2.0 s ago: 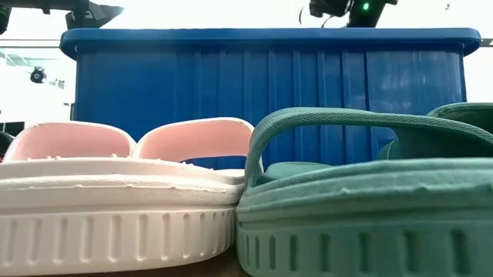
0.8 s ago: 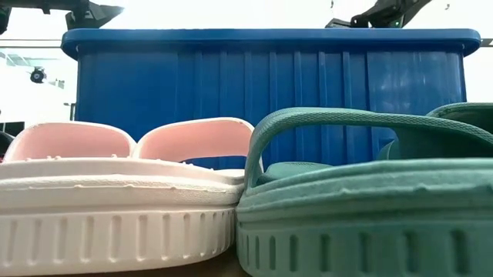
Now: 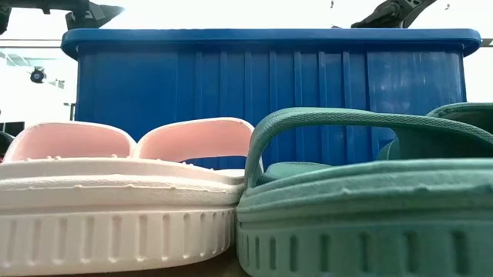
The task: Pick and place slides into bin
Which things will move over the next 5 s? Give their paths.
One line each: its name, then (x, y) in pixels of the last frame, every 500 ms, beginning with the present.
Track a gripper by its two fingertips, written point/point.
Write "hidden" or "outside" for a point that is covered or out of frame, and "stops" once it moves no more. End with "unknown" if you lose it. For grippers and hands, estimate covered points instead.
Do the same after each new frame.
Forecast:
robot's right gripper: (339, 127)/(339, 126) (341, 121)/(339, 118) (347, 120)/(345, 116) (339, 112)/(338, 108) (331, 94)/(331, 93) (301, 17)/(302, 25) outside outside outside outside (489, 38)/(449, 58)

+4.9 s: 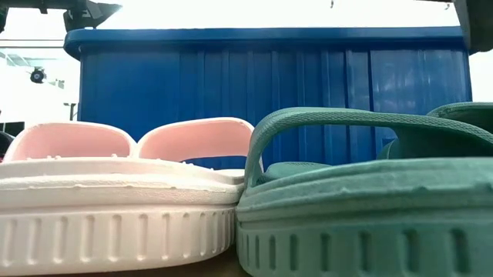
green slide sandal: (458, 162) (458, 162) (458, 163) (458, 163) (453, 164) (451, 163) (451, 150) (437, 90) (416, 40) hidden hidden
robot's right gripper: outside/(452, 37) (475, 59)/(443, 69) (477, 67)/(439, 77) (480, 115)/(448, 113) (449, 122)/(435, 119) (441, 120)/(438, 119) (446, 105)/(446, 105) (433, 43)/(433, 43) outside outside outside

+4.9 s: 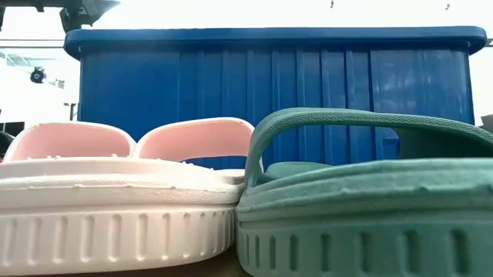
green slide sandal: hidden (291, 11) (300, 37) hidden hidden hidden hidden hidden hidden hidden hidden
robot's right gripper: outside outside (290, 39)/(290, 39) (288, 67)/(288, 67) (285, 89)/(285, 89) (287, 115)/(287, 115) (290, 123)/(290, 123) (293, 126)/(293, 126) (298, 136)/(298, 136) (299, 136)/(299, 136) (290, 128)/(290, 128)

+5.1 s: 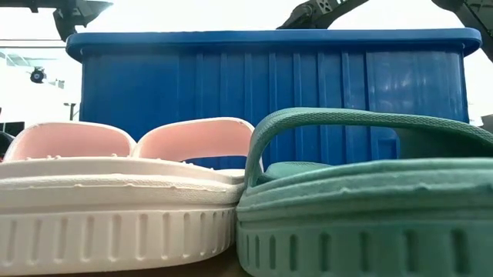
robot's right gripper: (291, 129)/(291, 129) (295, 132)/(295, 132) (296, 141)/(296, 141) (297, 145)/(296, 144) (290, 140)/(290, 137) (273, 92)/(276, 93) outside outside outside outside outside

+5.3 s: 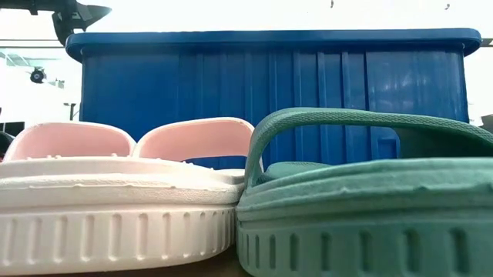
green slide sandal: (377, 199) (377, 199) (377, 199) (377, 199) (376, 195) (377, 180) (374, 160) (358, 122) (342, 84) (293, 30) (256, 1)
pink slide sandal: (123, 197) (123, 197) (123, 197) (123, 197) (128, 196) (147, 193) (154, 191) (146, 192) (139, 192) stops
robot's right gripper: outside outside (359, 9)/(324, 39) (382, 83)/(344, 82) (365, 129)/(336, 106) (349, 131)/(335, 114) (344, 126)/(344, 125) (344, 69)/(344, 68) outside outside outside

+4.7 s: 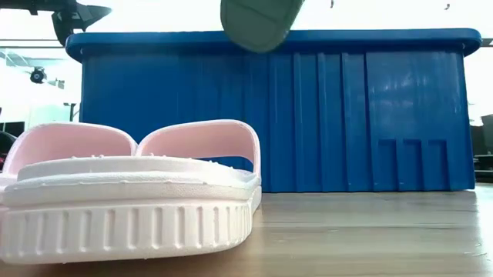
green slide sandal: (265, 3) (250, 0) (279, 11) (203, 24) (225, 39) (257, 49) hidden hidden hidden hidden hidden
robot's right gripper: outside outside outside outside (226, 17)/(226, 17) (274, 41)/(274, 41) (294, 64)/(294, 64) (296, 85)/(296, 85) (300, 100)/(300, 100) (300, 110)/(300, 110) (296, 105)/(296, 105)

